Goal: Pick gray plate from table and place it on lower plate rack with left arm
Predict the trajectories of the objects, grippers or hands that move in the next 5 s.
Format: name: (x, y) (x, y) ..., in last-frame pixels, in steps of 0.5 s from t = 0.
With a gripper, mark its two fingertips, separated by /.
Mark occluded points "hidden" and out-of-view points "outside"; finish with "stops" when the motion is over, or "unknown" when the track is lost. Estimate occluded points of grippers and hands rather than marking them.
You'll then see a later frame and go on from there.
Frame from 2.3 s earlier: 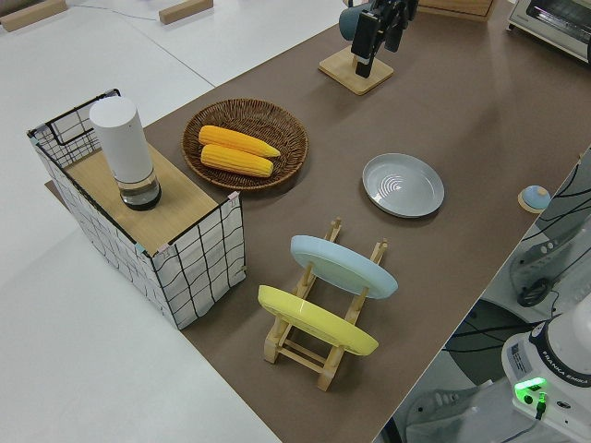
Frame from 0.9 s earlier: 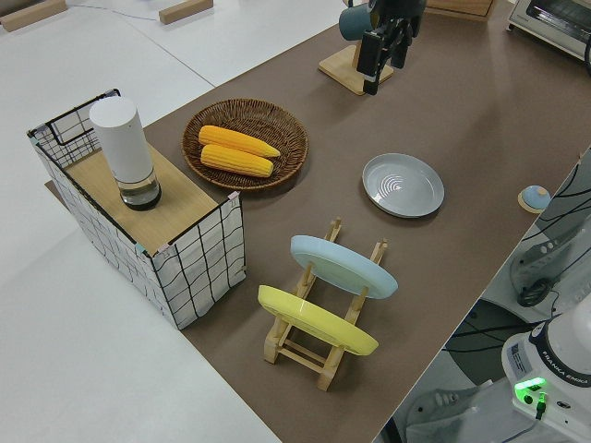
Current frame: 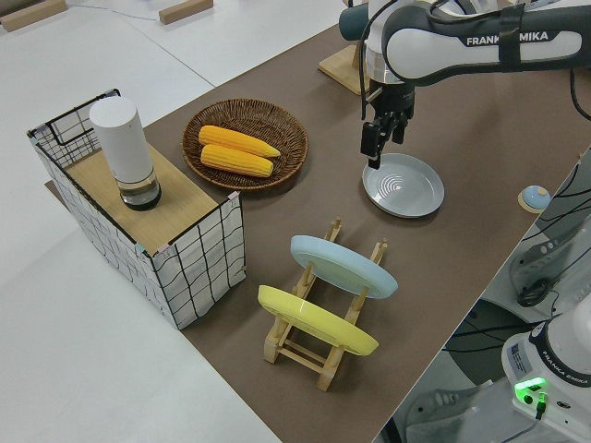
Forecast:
gray plate: (404, 186) (404, 186) (404, 186) (404, 186) (404, 186) (399, 180) (394, 174) (389, 173) (384, 172) (379, 185) (374, 199)
robot's left gripper: (396, 144)/(375, 167) (395, 169)/(375, 192) (393, 184)/(374, 207) (390, 194)/(372, 216) (381, 206)/(379, 209) (382, 205)/(381, 206) (380, 193)/(380, 193) (375, 166)/(374, 166) (372, 168)/(372, 169) (373, 167)/(373, 167) (367, 182)/(366, 182)

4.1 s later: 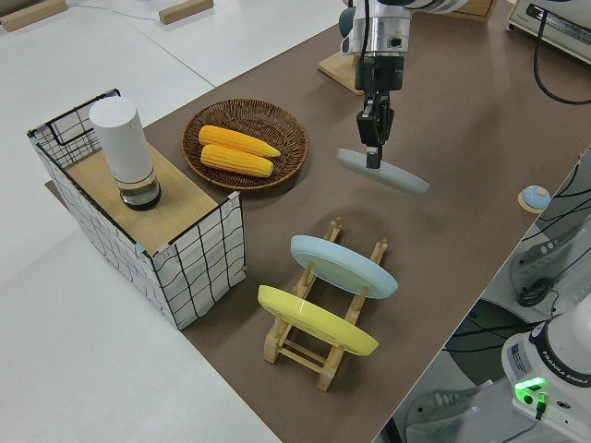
gray plate: (383, 172) (378, 187) (373, 201) (368, 210) (363, 207) (358, 206) (355, 208) (353, 211) (357, 216) (361, 222) (364, 226)
robot's left gripper: (374, 169)/(374, 169) (373, 168)/(373, 168) (366, 182)/(366, 182) (353, 201)/(353, 201) (347, 197)/(347, 197) (354, 178)/(354, 178) (345, 191)/(345, 191) (347, 191)/(347, 190) (354, 197)/(354, 196) (357, 197)/(351, 193) (365, 175)/(355, 173)

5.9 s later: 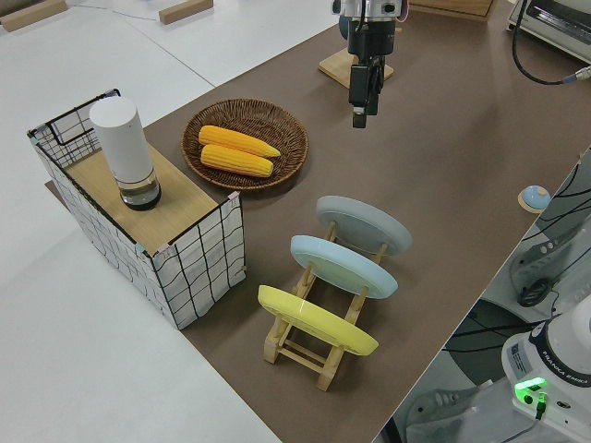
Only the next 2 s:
robot's left gripper: (370, 114)/(360, 126) (367, 76)/(359, 102) (389, 53)/(375, 78) (398, 46)/(372, 68) (407, 36)/(383, 61)

